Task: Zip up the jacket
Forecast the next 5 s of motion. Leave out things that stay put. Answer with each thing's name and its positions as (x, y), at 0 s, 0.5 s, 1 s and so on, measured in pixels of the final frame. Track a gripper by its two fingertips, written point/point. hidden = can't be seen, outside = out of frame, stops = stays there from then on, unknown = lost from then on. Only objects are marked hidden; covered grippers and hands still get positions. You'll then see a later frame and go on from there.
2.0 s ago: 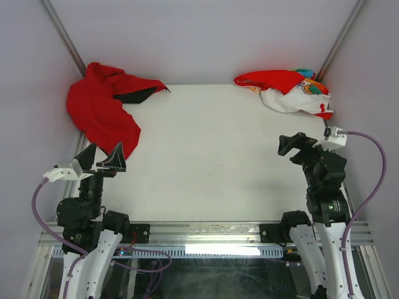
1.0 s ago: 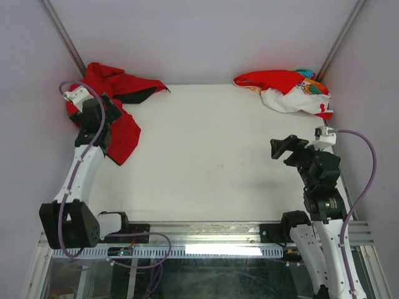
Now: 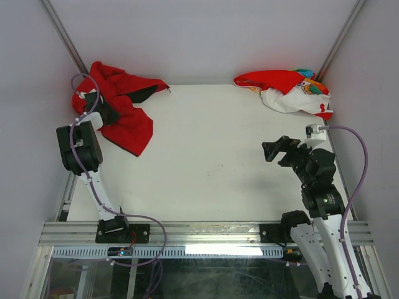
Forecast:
red jacket with black lining: (118, 107) (166, 109) (200, 103) (194, 112) (184, 125) (179, 128) (183, 128) (205, 128) (216, 125) stops
left gripper: (116, 116)/(118, 118) (166, 90)/(166, 92) (198, 55)/(199, 58) (173, 46)/(177, 56) (150, 55)/(158, 76) (162, 92)/(173, 113) (189, 130)/(194, 153) (179, 154)/(188, 175) (180, 144)/(191, 164) (190, 116)/(195, 138) (173, 127)/(176, 146)
right gripper: (262, 143)/(267, 161) (251, 146)/(261, 163) (242, 151)/(256, 167) (234, 153)/(247, 166) (223, 154)/(235, 164) (212, 139)/(220, 147) (214, 124)/(219, 129) (250, 105)/(251, 111) (245, 112)/(243, 132) (224, 116)/(221, 136) (221, 117)/(218, 136)

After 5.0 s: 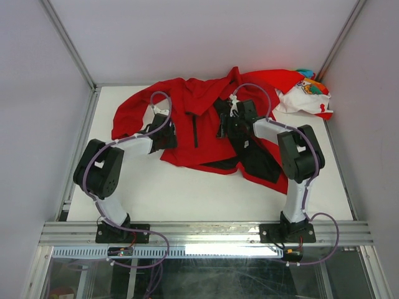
red jacket with black lining: (215, 125) (215, 132) (214, 145) (214, 146) (213, 143) (212, 138) (211, 136) (211, 136) (211, 136) (199, 136) (191, 136)
left gripper: (173, 127)/(176, 146) (158, 122)/(167, 139) (171, 124)/(184, 144) (179, 136)/(190, 157) (178, 144)/(190, 165) (177, 149)/(189, 170) (177, 151)/(189, 171) (181, 141)/(195, 162) (194, 141)/(203, 163) (179, 141)/(189, 163) (173, 143)/(186, 164)
right gripper: (221, 117)/(218, 136) (206, 142)/(208, 145) (202, 163)/(203, 186) (206, 121)/(200, 143) (201, 109)/(199, 120) (202, 98)/(202, 102) (233, 89)/(227, 109) (244, 110)/(244, 131) (254, 135)/(257, 141) (225, 134)/(228, 136) (209, 130)/(211, 141)

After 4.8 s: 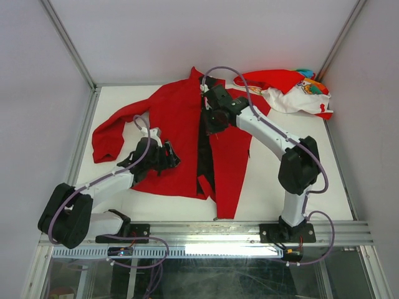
red jacket with black lining: (191, 136) (191, 136) (188, 133) (188, 129) (188, 130) (188, 130) (187, 130) (186, 131) stops
left gripper: (169, 141)/(180, 162) (179, 146)/(192, 166) (181, 147)/(193, 168) (174, 145)/(186, 166) (174, 142)/(188, 162) (180, 142)/(194, 163) (182, 143)/(195, 164) (182, 145)/(195, 166) (181, 147)/(194, 168) (179, 149)/(191, 170) (176, 152)/(187, 172)
right gripper: (207, 131)/(209, 133) (211, 129)/(213, 151) (225, 120)/(224, 143) (233, 108)/(231, 130) (228, 123)/(231, 147) (234, 151)/(237, 158) (233, 150)/(235, 152) (219, 147)/(222, 149) (206, 141)/(206, 152) (202, 158)/(203, 173) (197, 185)/(202, 192)

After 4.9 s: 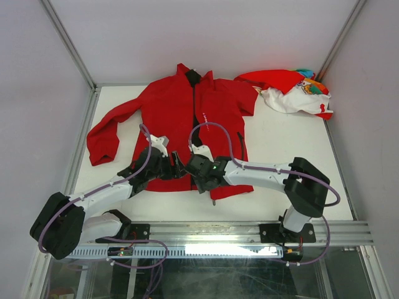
left gripper: (176, 151)/(186, 172) (174, 152)/(189, 173) (175, 153)/(193, 174) (178, 154)/(197, 177) (182, 158)/(199, 181) (189, 160)/(202, 184) (192, 161)/(205, 184) (193, 161)/(205, 184) (193, 158)/(206, 179) (198, 163)/(206, 176) (204, 169)/(205, 173)
right gripper: (196, 186)/(201, 193) (203, 183)/(206, 188) (206, 183)/(207, 185) (202, 186)/(203, 188) (203, 186)/(205, 188) (206, 186)/(208, 188) (209, 187)/(210, 189) (208, 187)/(209, 188) (209, 181)/(209, 183) (208, 179)/(209, 181) (208, 177)/(208, 178)

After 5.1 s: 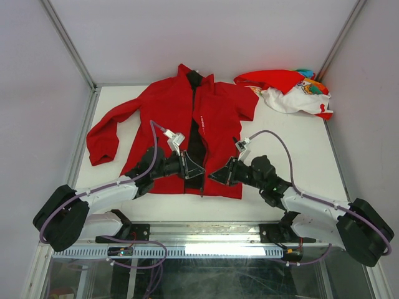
left gripper: (204, 170)/(205, 173) (197, 156)/(198, 158) (191, 158)/(191, 160) (190, 168)/(190, 170) (192, 172)/(192, 174) (195, 169)/(195, 171) (196, 166)/(196, 168) (196, 165)/(196, 167) (195, 165)/(195, 167) (193, 170)/(194, 172) (189, 171)/(193, 175)
right gripper: (208, 176)/(209, 178) (202, 162)/(202, 163) (195, 161)/(196, 163) (193, 173)/(195, 175) (192, 179)/(194, 182) (192, 179)/(194, 181) (193, 176)/(194, 178) (194, 174)/(195, 176) (195, 172)/(196, 174) (198, 171)/(199, 172) (203, 168)/(204, 170)

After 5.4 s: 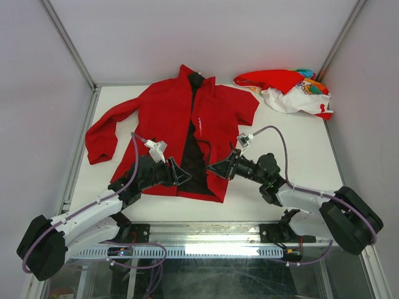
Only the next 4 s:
left gripper: (186, 172)/(191, 178) (184, 165)/(191, 178) (203, 170)/(204, 172) (207, 169)/(207, 172) (206, 171)/(206, 174) (205, 173)/(205, 175) (195, 167)/(204, 179) (186, 163)/(197, 182) (178, 161)/(179, 184)
right gripper: (207, 166)/(208, 168) (209, 166)/(210, 168) (208, 165)/(209, 167) (208, 163)/(209, 165) (209, 163)/(210, 165) (211, 162)/(211, 164) (211, 158)/(212, 160) (213, 158)/(213, 159) (214, 162)/(215, 164)

